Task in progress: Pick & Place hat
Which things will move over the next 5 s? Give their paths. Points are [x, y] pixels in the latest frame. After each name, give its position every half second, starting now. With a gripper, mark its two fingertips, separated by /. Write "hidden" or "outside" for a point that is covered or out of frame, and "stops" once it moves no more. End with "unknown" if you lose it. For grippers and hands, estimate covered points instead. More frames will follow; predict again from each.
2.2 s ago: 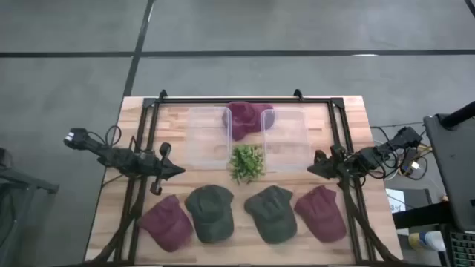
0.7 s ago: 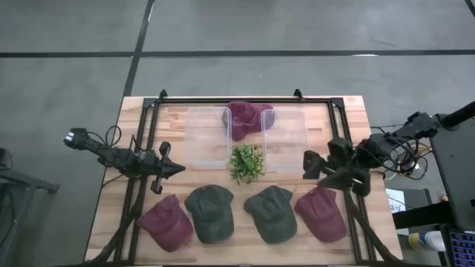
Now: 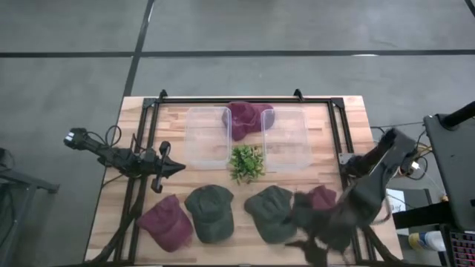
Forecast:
dark green cap: [271, 214] [271, 214] [271, 214] [269, 212] [268, 211] [265, 210] [265, 210] [263, 202] [258, 186] [254, 170] [238, 170]
robot's right gripper: [282, 244]/[279, 225] [284, 265]/[280, 247] [283, 261]/[281, 247] [286, 251]/[285, 238] [285, 242]/[286, 231] [279, 239]/[280, 228] [278, 236]/[279, 226] [276, 223]/[276, 221] [271, 220]/[271, 219] [280, 199]/[280, 199] [288, 183]/[288, 182]

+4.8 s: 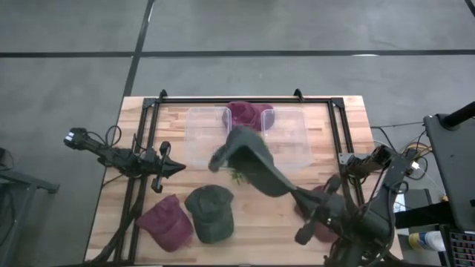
dark green cap: [251, 161] [219, 183] [188, 205] [199, 133] [221, 57] [242, 57] [262, 58] [254, 67] [246, 88] [257, 98] [299, 81]
robot's right gripper: [290, 187]/[290, 186] [286, 173]/[286, 172] [239, 187]/[239, 187] [218, 173]/[218, 173] [287, 94]/[287, 94] [290, 83]/[289, 83] [276, 86]/[275, 86] [265, 120]/[265, 120] [258, 134]/[258, 134] [279, 135]/[279, 135] [313, 113]/[313, 113]

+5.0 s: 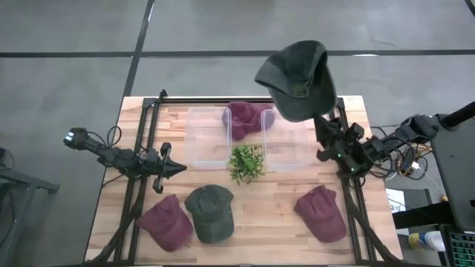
dark green cap: [299, 81] [298, 95] [293, 116] [292, 120] [291, 123] [291, 123] [291, 123] [291, 123] [290, 122] [289, 128] [288, 138]
robot's right gripper: [313, 113]/[313, 113] [312, 121]/[312, 121] [308, 138]/[308, 138] [306, 144]/[306, 144] [306, 144]/[307, 144] [307, 144]/[307, 144] [307, 144]/[307, 144] [307, 144]/[307, 144] [305, 142]/[305, 142] [303, 143]/[304, 143] [301, 146]/[302, 145]

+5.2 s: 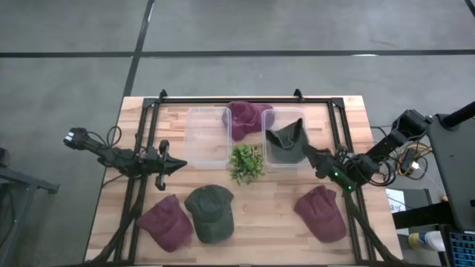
robot's left gripper: [187, 164]/[187, 164] [187, 164]/[187, 164] [182, 158]/[182, 158] [173, 144]/[173, 144] stops
robot's right gripper: [302, 146]/[303, 144] [310, 138]/[311, 135] [303, 152]/[303, 149] [295, 165]/[293, 163] [274, 202]/[272, 202] [252, 242]/[250, 243] [224, 255]/[226, 258] [220, 246]/[226, 250] [221, 242]/[228, 246] [221, 236]/[229, 240] [221, 236]/[229, 241]

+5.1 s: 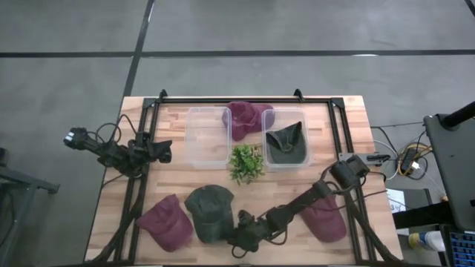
dark green cap: [211, 213] [211, 213] [203, 201] [203, 200] [204, 195] [214, 204] [222, 217] [220, 215] [219, 214] stops
robot's left gripper: [174, 144]/[174, 144] [173, 144]/[173, 144] [173, 144]/[173, 144] [173, 144]/[173, 144] [173, 144]/[173, 144] [166, 148]/[166, 148] [162, 150]/[162, 150] [170, 157]/[169, 156] [182, 187]/[181, 185] [180, 196]/[182, 195] [176, 202]/[181, 201]
robot's right gripper: [219, 238]/[227, 242] [210, 236]/[217, 241] [214, 224]/[215, 225] [210, 226]/[210, 226] [214, 223]/[214, 223] [219, 206]/[219, 206] [213, 203]/[213, 203] [206, 205]/[210, 203] [204, 212]/[213, 208] [205, 213]/[213, 208] [207, 204]/[216, 199]

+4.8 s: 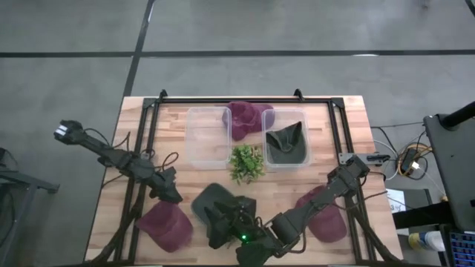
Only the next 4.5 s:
dark green cap: [218, 212] [218, 212] [218, 212] [219, 213] [220, 207] [220, 177] [220, 147] [200, 85] [187, 41] [206, 45]
robot's left gripper: [176, 202]/[181, 201] [180, 203]/[185, 203] [185, 208]/[191, 207] [193, 208]/[200, 206] [199, 208]/[200, 208] [209, 208]/[209, 208] [211, 176]/[210, 176] [172, 94]/[172, 94] [172, 71]/[172, 71] [193, 75]/[193, 75]
robot's right gripper: [206, 206]/[215, 201] [208, 202]/[217, 197] [208, 202]/[217, 196] [208, 203]/[217, 196] [208, 203]/[217, 196] [212, 194]/[222, 187] [248, 155]/[259, 144] [271, 126]/[283, 114] [226, 115]/[238, 104] [214, 94]/[227, 86]

